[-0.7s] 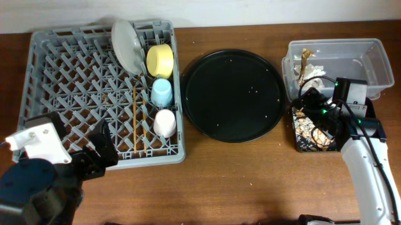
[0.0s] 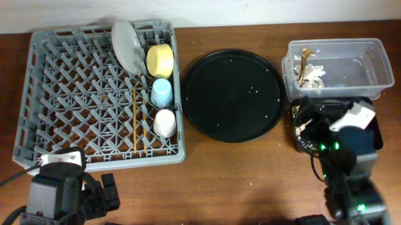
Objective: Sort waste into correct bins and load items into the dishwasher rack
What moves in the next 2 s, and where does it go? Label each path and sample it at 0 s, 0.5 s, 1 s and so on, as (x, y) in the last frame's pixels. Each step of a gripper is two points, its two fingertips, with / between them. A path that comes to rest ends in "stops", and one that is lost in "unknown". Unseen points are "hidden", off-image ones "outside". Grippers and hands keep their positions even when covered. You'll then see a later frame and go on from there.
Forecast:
robot's left gripper: (67, 188)/(111, 179) (67, 188)/(112, 179) (70, 174)/(113, 164) (92, 147)/(122, 136) (84, 151)/(114, 139)
robot's right gripper: (304, 96)/(334, 110) (285, 134)/(316, 136) stops

